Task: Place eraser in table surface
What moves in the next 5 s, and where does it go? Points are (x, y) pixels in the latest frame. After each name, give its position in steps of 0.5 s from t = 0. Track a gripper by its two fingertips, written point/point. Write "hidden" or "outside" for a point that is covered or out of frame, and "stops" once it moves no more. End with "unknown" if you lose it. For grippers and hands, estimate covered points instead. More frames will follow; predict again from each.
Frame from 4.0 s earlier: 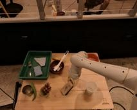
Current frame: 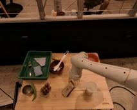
robot's right gripper: (72, 86)/(71, 85) (75, 88)/(69, 83) (74, 87)/(71, 84) (73, 87)/(71, 85) (76, 89)/(69, 83) (78, 91)/(66, 81) (79, 91)/(67, 81) stops

